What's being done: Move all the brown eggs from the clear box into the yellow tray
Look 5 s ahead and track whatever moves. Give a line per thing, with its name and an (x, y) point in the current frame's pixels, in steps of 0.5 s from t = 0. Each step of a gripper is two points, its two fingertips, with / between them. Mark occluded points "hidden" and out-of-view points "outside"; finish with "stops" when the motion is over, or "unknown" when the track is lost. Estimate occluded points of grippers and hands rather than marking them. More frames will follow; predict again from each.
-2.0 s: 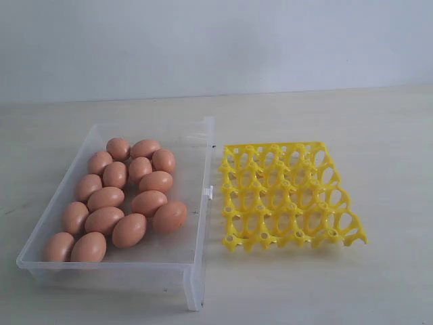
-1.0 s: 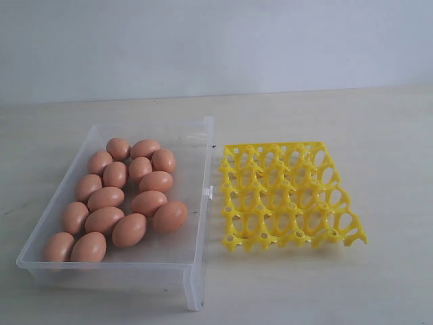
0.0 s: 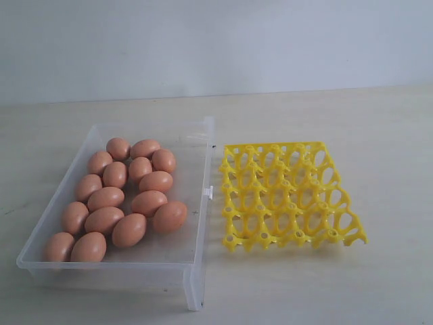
robot's right gripper: outside (364, 150)/(385, 144) (259, 117)/(282, 99) (205, 152)/(219, 138) (175, 166)/(192, 153) (156, 166)/(170, 151) (177, 190)/(191, 177) (142, 218)/(169, 196) (158, 222)/(180, 196) (154, 217)/(173, 190) (147, 234)/(166, 206)

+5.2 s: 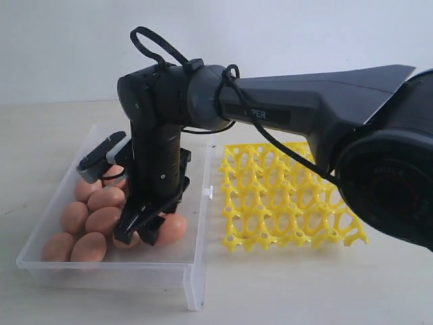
brown egg: (170, 228) (167, 233) (164, 238) (136, 219) (151, 218) hidden hidden hidden hidden hidden (239, 152)
robot's right gripper: (149, 239)/(169, 212) (159, 259)/(178, 232) (157, 260)/(177, 233) (119, 235)/(142, 209) (152, 261)/(172, 233) (172, 206)/(193, 180) (225, 143)/(247, 124) (225, 153)/(247, 138) (220, 153)/(241, 138) (231, 154)/(253, 140) (228, 159)/(249, 145)

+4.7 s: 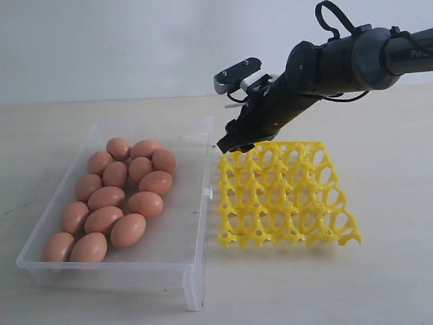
brown egg: (128, 230) (128, 230) (128, 230) (128, 230) (128, 230) (128, 230) (128, 230) (128, 230) (123, 234) (129, 239) (123, 247)
robot's right gripper: (229, 147)/(250, 133) (229, 161)/(249, 147) (229, 161)/(249, 147) (226, 157)/(251, 143) (225, 149)/(251, 135) (202, 126)/(229, 113) (127, 199)/(150, 180) (117, 231)/(140, 206) (110, 239)/(130, 213) (121, 250)/(144, 224) (107, 258)/(137, 235)

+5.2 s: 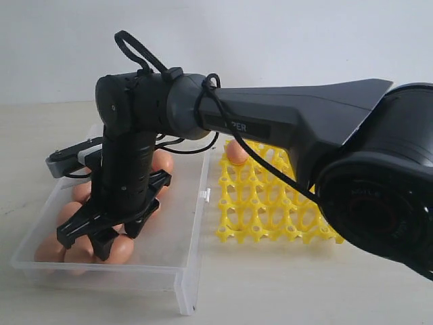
brown egg: (143, 206) (140, 206) (139, 207) (138, 207) (138, 207) (135, 208) (130, 205) hidden hidden hidden hidden
brown egg: (118, 251) (113, 251) (109, 251) stops
robot's right gripper: (102, 257)/(132, 235) (107, 242)/(108, 241) (95, 220)/(120, 197) (112, 200)/(132, 176) (125, 213)/(144, 188) (130, 228)/(148, 203) (118, 221)/(137, 199) (136, 179)/(159, 156) (243, 129)/(266, 115) (256, 144)/(278, 133) (260, 148)/(283, 138)

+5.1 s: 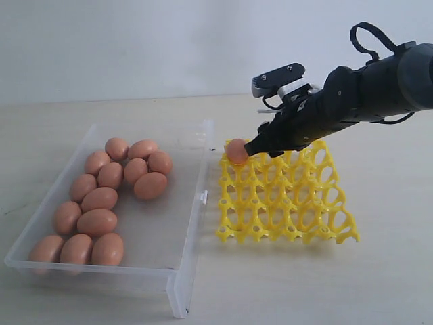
brown egg: (108, 251) (108, 251) (108, 251) (108, 251) (108, 251) (108, 251) (108, 251) (108, 251) (112, 250) (117, 248) hidden
robot's right gripper: (260, 147)/(282, 137) (259, 146)/(282, 136) (259, 148)/(282, 138) (256, 150)/(285, 138) (255, 132)/(286, 122) (189, 134)/(190, 134) (87, 202)/(111, 189) (87, 238)/(121, 228) (89, 247)/(124, 237) (94, 254)/(127, 243) (74, 211)/(106, 194)

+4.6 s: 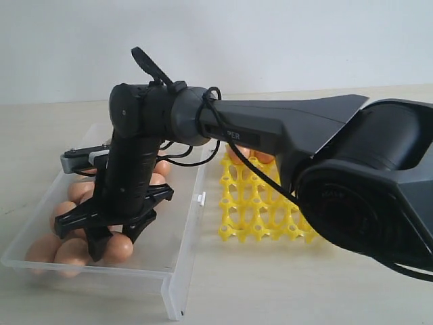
brown egg: (117, 247) hidden hidden (289, 85) (289, 112) (294, 129) (294, 128) (291, 137) stops
robot's right gripper: (95, 254)/(127, 242) (70, 194)/(102, 176) (162, 93)/(193, 79) (280, 88)/(310, 79) (277, 113)/(305, 108) (281, 130)/(307, 125) (282, 128)/(309, 123) (278, 137)/(303, 132) stops

